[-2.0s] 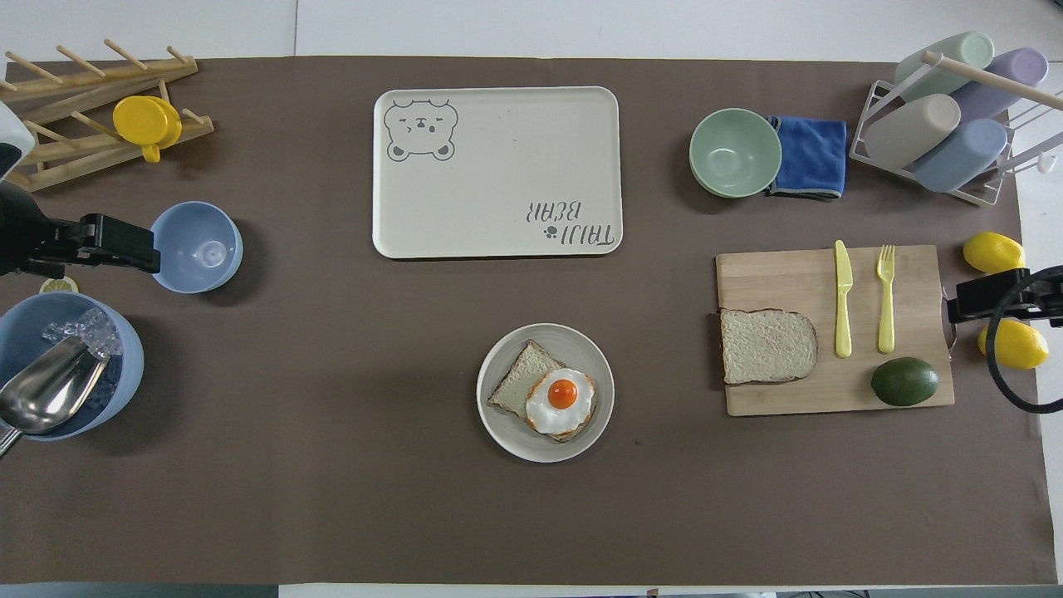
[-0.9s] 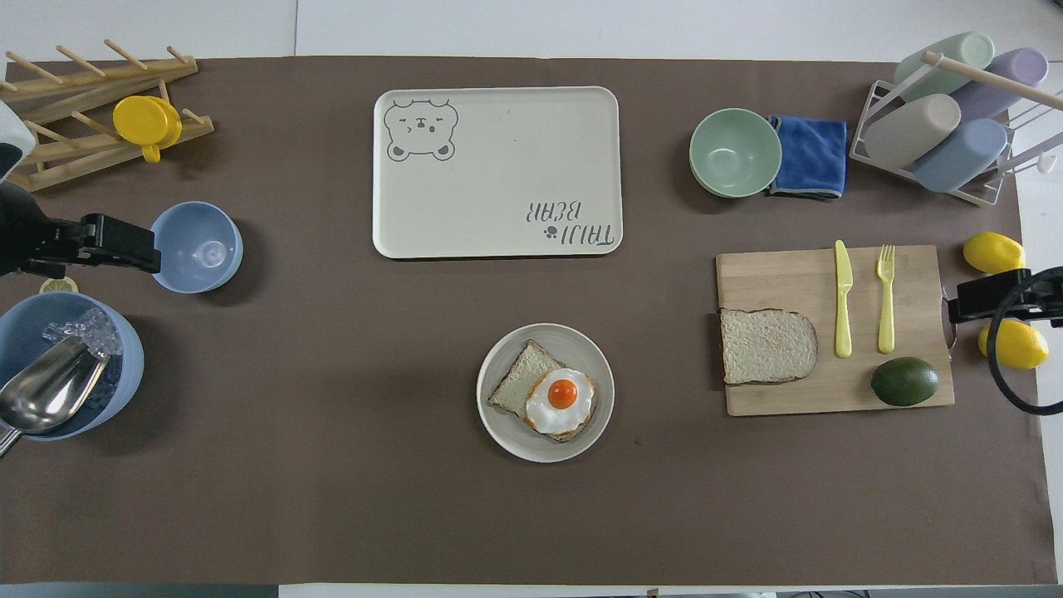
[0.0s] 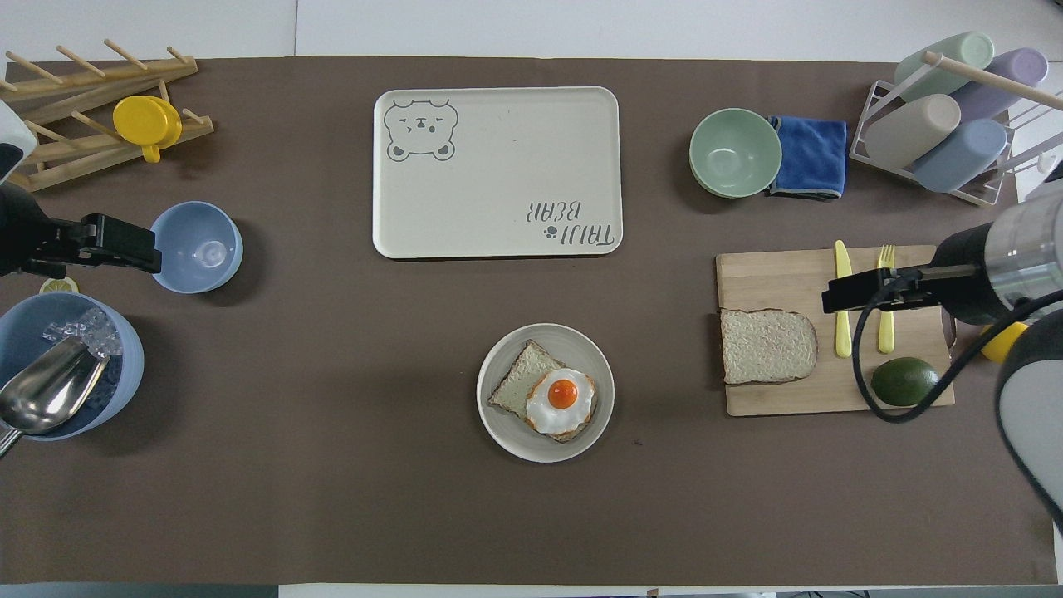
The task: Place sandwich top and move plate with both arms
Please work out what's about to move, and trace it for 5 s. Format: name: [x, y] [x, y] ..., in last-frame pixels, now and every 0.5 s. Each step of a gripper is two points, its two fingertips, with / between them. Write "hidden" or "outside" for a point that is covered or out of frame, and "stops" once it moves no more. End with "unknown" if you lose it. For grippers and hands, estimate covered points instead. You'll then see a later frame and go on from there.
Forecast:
plain bread slice: [767, 346] [767, 346] hidden [767, 346] [767, 346] [768, 346] [772, 343] [771, 321] [746, 304] [625, 343] [571, 369]
robot's left gripper: [150, 260]/[59, 266] [149, 259]/[58, 266] [149, 259]/[58, 266] [148, 259]/[57, 266] [145, 259]/[54, 266] [143, 259]/[52, 267] [139, 258]/[48, 267] [139, 258]/[48, 267] [132, 258]/[41, 267] [128, 257]/[37, 268] [116, 257]/[25, 269]
robot's right gripper: [911, 297]/[831, 301] [860, 299]/[779, 313] [801, 315]/[728, 325] [737, 327]/[678, 336] [757, 330]/[701, 337] [747, 335]/[716, 339] [735, 336]/[730, 337] [753, 313]/[750, 314] [727, 296]/[723, 297] [593, 327]/[589, 328] [541, 367]/[538, 366]

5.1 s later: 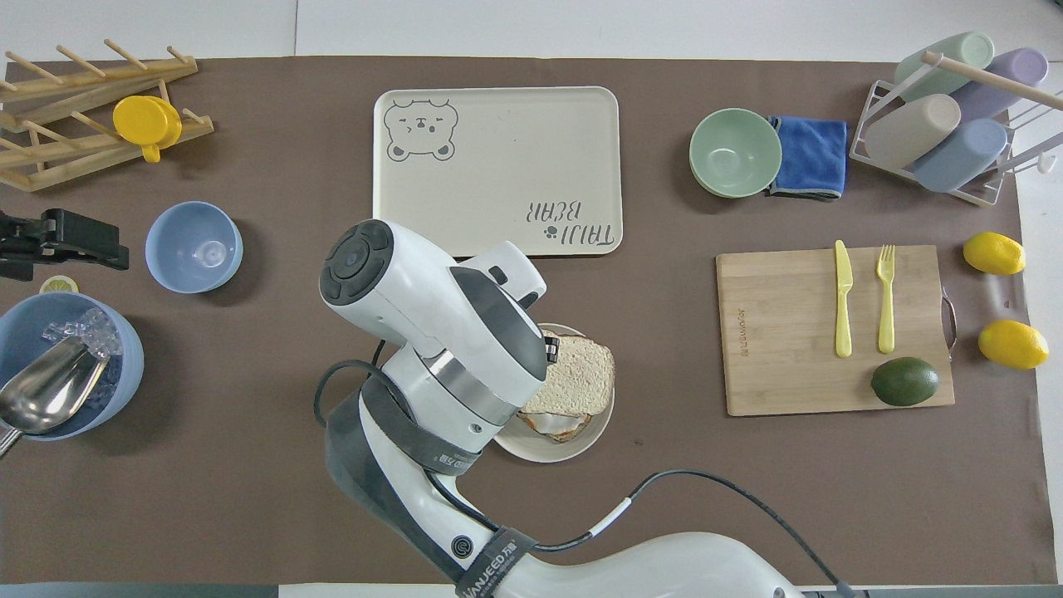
robot's left gripper: [116, 257]/[25, 269] [116, 256]/[26, 268] [118, 258]/[28, 270] [120, 256]/[30, 268] [121, 257]/[32, 269] [122, 257]/[32, 269] [163, 266]/[82, 278] [292, 290]/[224, 296] [410, 328]/[349, 331] [464, 343]/[407, 354] [480, 358]/[424, 368]
robot's right gripper: [532, 360]/[529, 360] [519, 353]/[516, 353] [520, 353]/[517, 352] [511, 362]/[508, 362] [514, 359]/[508, 357] [531, 356]/[479, 343] [649, 296]/[574, 275] [838, 276]/[751, 261] [1009, 290]/[916, 286] [1016, 306]/[924, 309] outside/[972, 334]

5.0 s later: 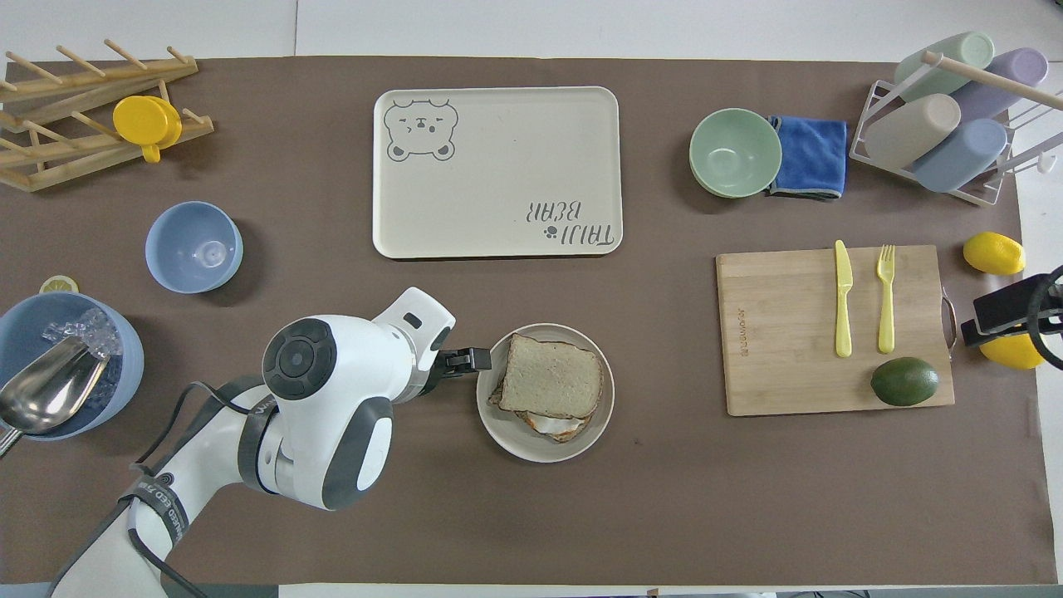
plain bread slice: [550, 377] [549, 377] [544, 370] [541, 355] [540, 346] [529, 308] [501, 245] [489, 183] [502, 162] [494, 153] [492, 147]
round white plate: [545, 392] [544, 392] [539, 386] [538, 372] [536, 362] [525, 326] [503, 267] [494, 206] [506, 185] [499, 175] [495, 169]
bread slice with fried egg: [543, 392] [542, 391] [539, 384] [538, 368] [536, 359] [527, 324] [504, 263] [496, 203] [508, 181] [501, 172] [499, 165]
robot's left gripper: [480, 358]/[424, 368] [495, 368]/[448, 376] [483, 372]/[467, 374] [478, 373]/[475, 373] [478, 368]/[475, 368] [463, 335]/[460, 336] [432, 280]/[430, 282] [425, 223]/[422, 224] [446, 201]/[444, 202] [437, 192]/[435, 194] [439, 186]/[437, 188]
robot's right gripper: outside/[972, 334] [1040, 331]/[952, 328] stops

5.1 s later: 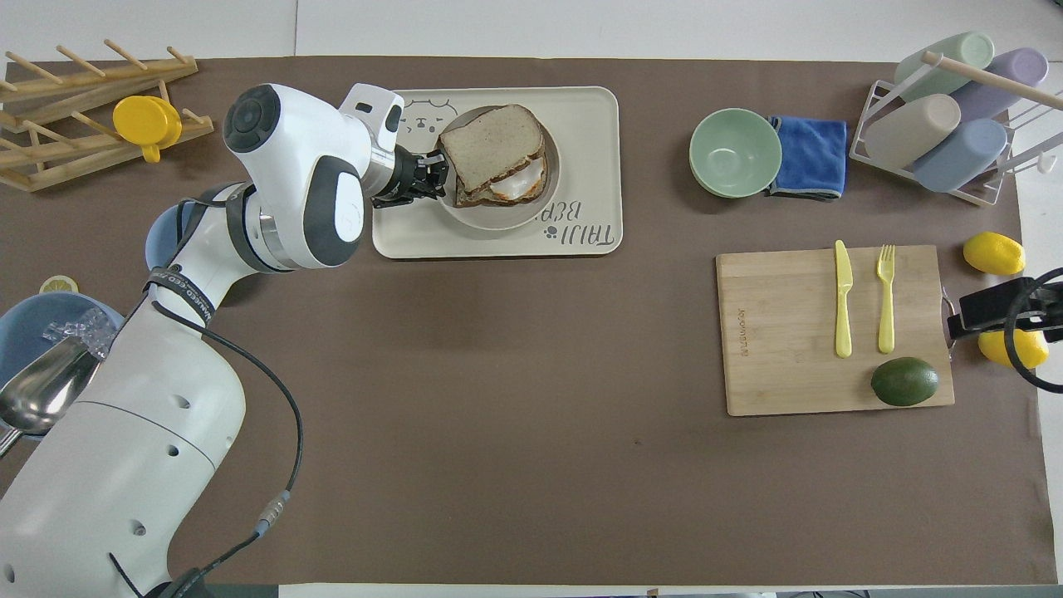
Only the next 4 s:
robot's left gripper: [438, 186]/[436, 187] [452, 177]/[413, 197] [453, 177]/[404, 201] [396, 172]/[338, 195] [276, 181]/[203, 203] [164, 241]/[77, 258] [197, 280]/[113, 286] [150, 277]/[56, 275] [161, 279]/[70, 279]
robot's right gripper: [1047, 330]/[957, 327] outside/[972, 283] stops

